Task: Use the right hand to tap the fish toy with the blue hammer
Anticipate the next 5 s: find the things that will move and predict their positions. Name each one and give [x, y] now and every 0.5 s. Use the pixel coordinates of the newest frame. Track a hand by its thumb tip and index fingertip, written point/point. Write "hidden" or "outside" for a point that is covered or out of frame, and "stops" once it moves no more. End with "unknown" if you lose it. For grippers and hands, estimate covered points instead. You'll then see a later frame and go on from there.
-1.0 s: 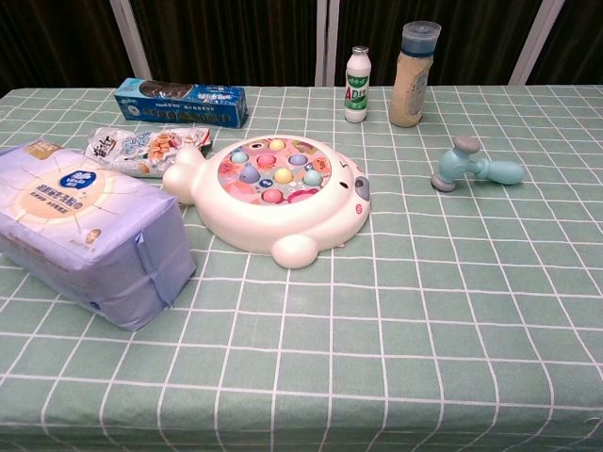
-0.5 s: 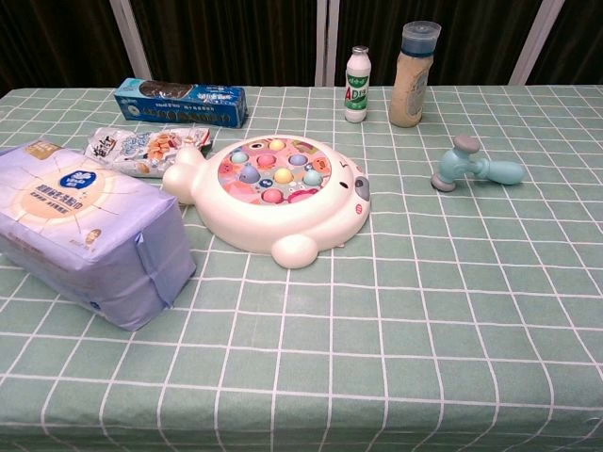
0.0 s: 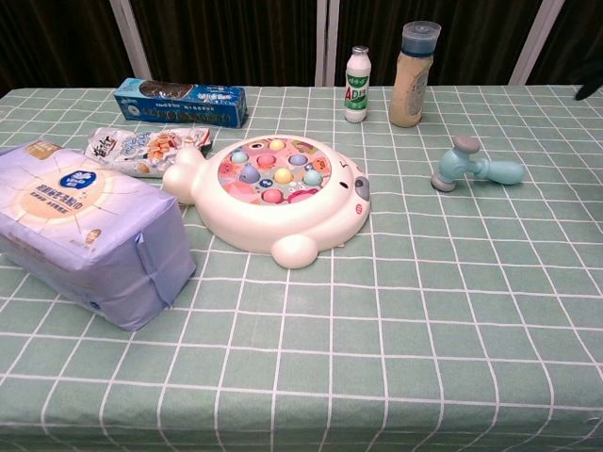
blue toy hammer: [475, 168] [475, 168] [475, 168] [475, 167] [473, 160] [443, 131] [371, 136] [340, 125] [315, 144] [290, 124] [282, 121]
right robot hand: [601, 139]/[577, 98] [493, 170]/[470, 135] [471, 176]/[460, 143] [470, 174]/[463, 146] [465, 166]/[460, 140] [437, 139]/[426, 109] [363, 143]/[348, 113] [332, 133]/[316, 102] [307, 153]/[288, 122] [283, 135]/[264, 103] [274, 131]/[255, 98]

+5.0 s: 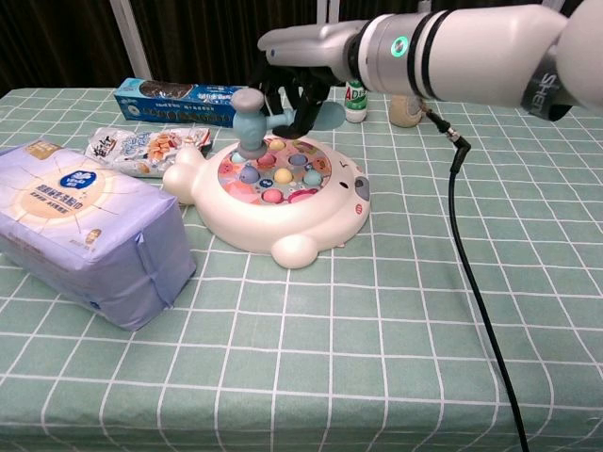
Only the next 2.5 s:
blue toy hammer: [282, 121] [414, 129] [440, 162] [437, 170] stops
right robot hand: [274, 131]/[255, 98] [405, 136]/[393, 107] [431, 168]/[422, 142] [433, 184]/[418, 149] [447, 188]/[410, 126] outside

